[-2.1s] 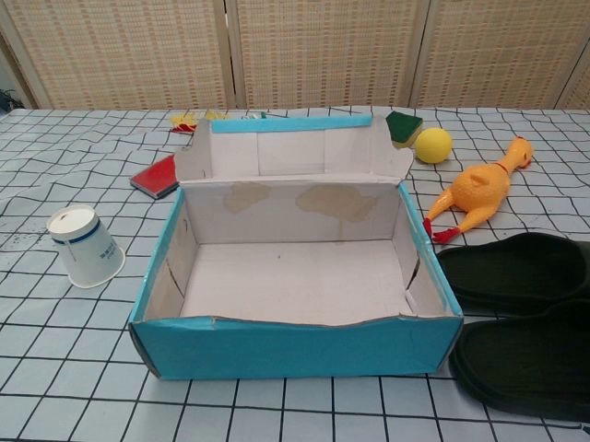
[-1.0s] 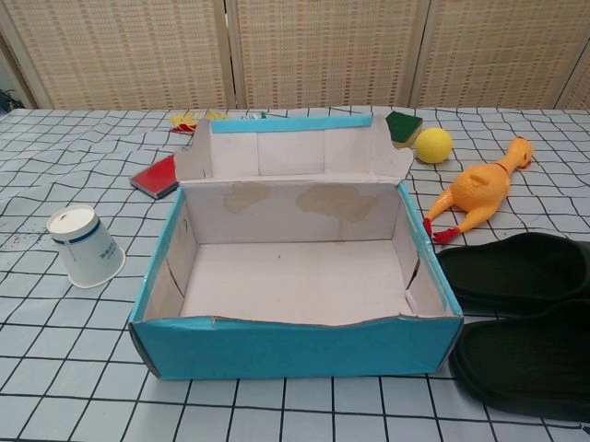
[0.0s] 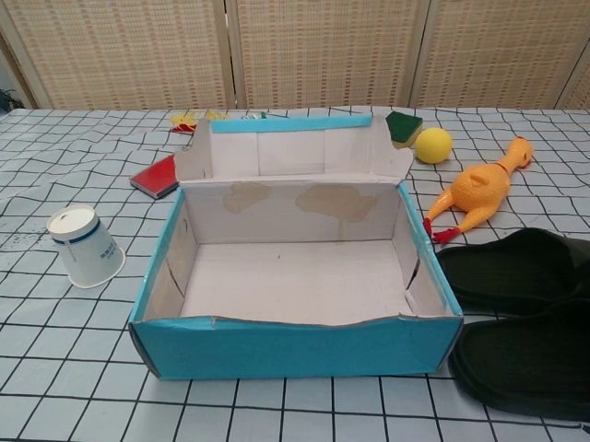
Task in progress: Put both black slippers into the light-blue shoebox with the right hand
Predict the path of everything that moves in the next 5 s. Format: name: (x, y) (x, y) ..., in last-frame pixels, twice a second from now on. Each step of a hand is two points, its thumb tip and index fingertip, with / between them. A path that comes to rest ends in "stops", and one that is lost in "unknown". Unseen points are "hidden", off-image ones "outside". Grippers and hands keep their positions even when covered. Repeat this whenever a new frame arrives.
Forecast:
black slipper: (564, 359) (567, 342) (579, 286) (549, 188) (406, 210) (253, 238) (292, 276) (313, 296) stops
light-blue shoebox: (296, 258) (297, 258) (297, 258) (297, 258) (297, 258) (297, 258) (299, 259) (317, 262) (313, 263) stops
right robot hand: outside outside outside outside (490, 222)/(429, 146) (324, 243)/(281, 177) (343, 285)/(307, 227) (356, 311)/(321, 255) (400, 246)/(349, 148) (524, 232)/(475, 137) (588, 270)/(531, 190)

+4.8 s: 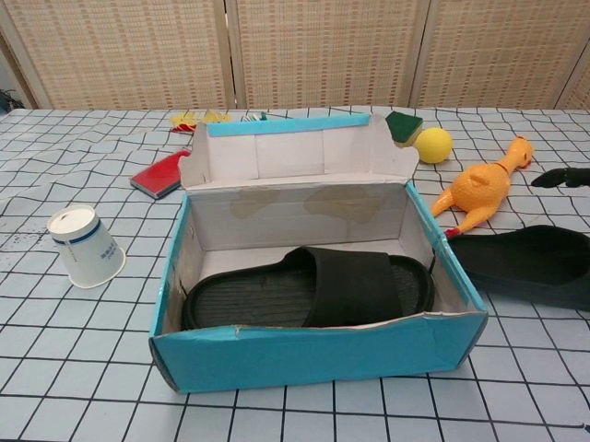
black slipper: (310, 294) (310, 294) (310, 294) (310, 294) (310, 294) (310, 294) (310, 294) (312, 297) (315, 301) (318, 314) (335, 315)
black slipper: (548, 268) (548, 268) (548, 268) (551, 266) (540, 234) (447, 169) (347, 150) (280, 199) (283, 232) (290, 251) (313, 252)
light-blue shoebox: (312, 263) (312, 263) (312, 263) (312, 263) (312, 263) (312, 263) (312, 263) (313, 263) (314, 263) (315, 267) (333, 264)
right robot hand: (588, 267)/(531, 184) (588, 274)/(531, 200) (588, 285)/(523, 220) (588, 283)/(538, 234) (576, 256)/(536, 199) (509, 208)/(452, 124) (427, 189)/(357, 100) (360, 222)/(286, 152) (354, 252)/(283, 186) (360, 271)/(287, 206) (381, 287)/(302, 205)

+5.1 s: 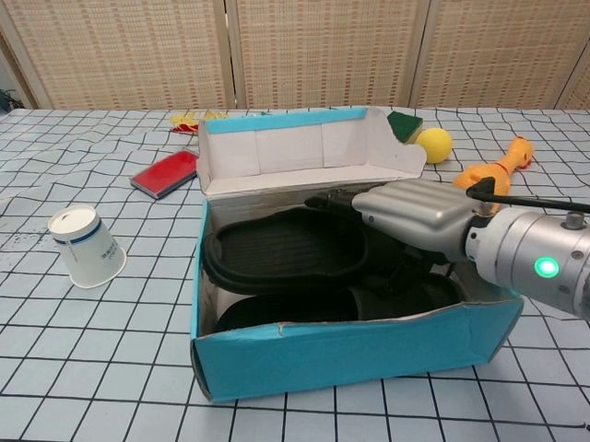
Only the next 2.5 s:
black slipper: (339, 313) (336, 330) (316, 336) (310, 338) (324, 335) (332, 331)
black slipper: (318, 250) (312, 252) (300, 260) (306, 265) (326, 269) (337, 270)
light-blue shoebox: (337, 262) (330, 279) (311, 282) (311, 282) (330, 277) (340, 275)
right robot hand: (386, 289)/(305, 203) (383, 266)/(294, 149) (347, 271)/(321, 211) (341, 277)/(335, 243) (358, 285)/(343, 255) (365, 286)/(348, 257)

